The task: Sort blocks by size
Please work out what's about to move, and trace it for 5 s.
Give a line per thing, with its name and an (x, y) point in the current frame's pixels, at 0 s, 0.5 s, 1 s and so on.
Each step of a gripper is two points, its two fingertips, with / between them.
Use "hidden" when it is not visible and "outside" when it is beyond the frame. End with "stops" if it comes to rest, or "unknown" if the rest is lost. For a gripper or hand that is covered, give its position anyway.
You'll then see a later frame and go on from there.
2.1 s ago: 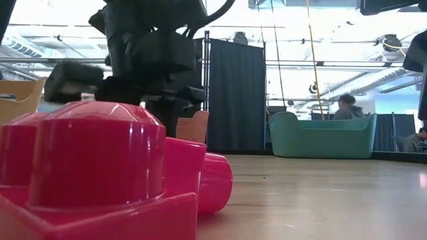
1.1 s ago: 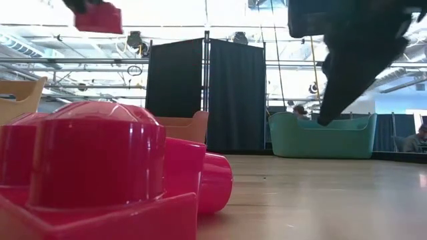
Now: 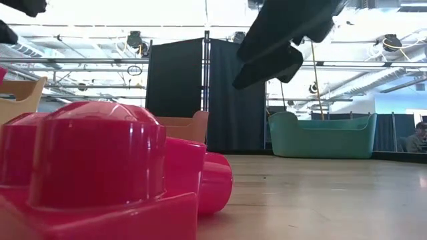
red toy block: (183, 179) (183, 179) (183, 179) (183, 179) (183, 179) (183, 179) (183, 178) (181, 125) (146, 73) (89, 43) hidden
robot's left gripper: outside outside (71, 7)/outside (142, 56)/(73, 27) (197, 89)/(103, 74) (211, 131)/(118, 124) (198, 199)/(101, 209) (189, 172)/(146, 169) (180, 52)/(156, 36) (120, 46)/(102, 28) (37, 40)/(9, 24)
robot's right gripper: (239, 58)/(237, 84) (250, 75)/(215, 112) (243, 70)/(206, 109) (225, 124)/(207, 143) outside/(398, 189) outside outside outside outside/(419, 197) outside/(344, 184) (336, 155)/(310, 177)

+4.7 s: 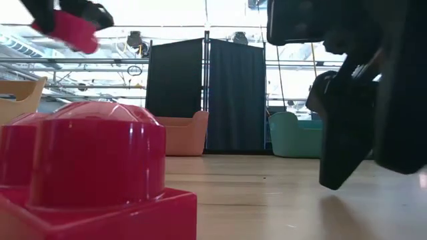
robot's left gripper: (79, 50)/(56, 35) (22, 32)/outside outside outside outside outside (23, 87)/outside outside outside (143, 65)/(27, 13) (130, 132)/outside
robot's right gripper: (385, 157)/(330, 182) (323, 153)/(304, 176) (319, 153)/(302, 175) (287, 150)/(287, 173) (277, 164)/(278, 172) (218, 147)/(226, 144) (215, 127)/(232, 128) (292, 10)/(304, 42) (351, 26)/(352, 53) (356, 46)/(360, 68) (322, 67)/(330, 73)

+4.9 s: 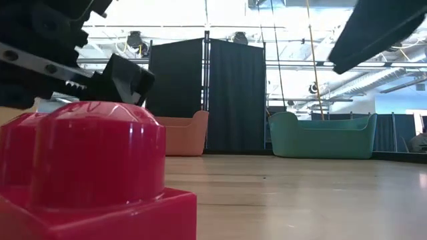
red two-stud toy block: (91, 180) (122, 182) (153, 184) (117, 118) (80, 12) hidden hidden hidden hidden hidden hidden
robot's left gripper: (134, 129)/outside (163, 185)/outside (142, 217)/outside (152, 96)/(103, 76) (88, 26)/(65, 11) outside outside outside outside (70, 9)/outside (127, 14)/(126, 10)
robot's right gripper: (332, 60)/(338, 70) (301, 82)/(311, 79) (300, 81)/(312, 79) (313, 66)/(323, 68) (321, 43)/(332, 50) (323, 42)/(335, 49) (321, 39)/(333, 48) (320, 39)/(333, 48) (300, 27)/(315, 27) outside (346, 1)/(346, 2)

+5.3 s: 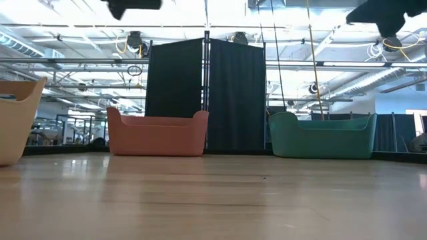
robot's left gripper: (161, 5)/(161, 4) (177, 37)/(177, 36) (164, 45)/(164, 45) (135, 41)/(134, 41) (128, 47)/(128, 47) (111, 39)/(111, 38) (101, 35)/(101, 35) (100, 40)/(100, 40) (105, 53)/(105, 52) (107, 58)/(107, 57) (107, 59)/(107, 59)
robot's right gripper: (349, 16)/(349, 16) (342, 35)/(342, 35) (329, 33)/(329, 33) (321, 40)/(321, 40) (315, 45)/(315, 45) (329, 38)/(329, 38) (334, 49)/(334, 49) (334, 51)/(334, 51) (333, 52)/(333, 52) (331, 57)/(331, 57) (335, 50)/(335, 50)

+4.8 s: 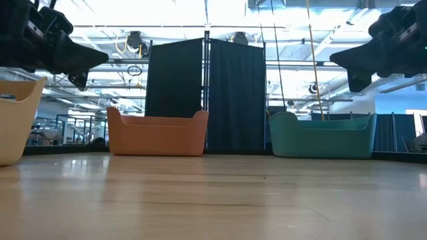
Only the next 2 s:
robot's right gripper: (331, 57)/(331, 57) (348, 34)/(348, 34) stops

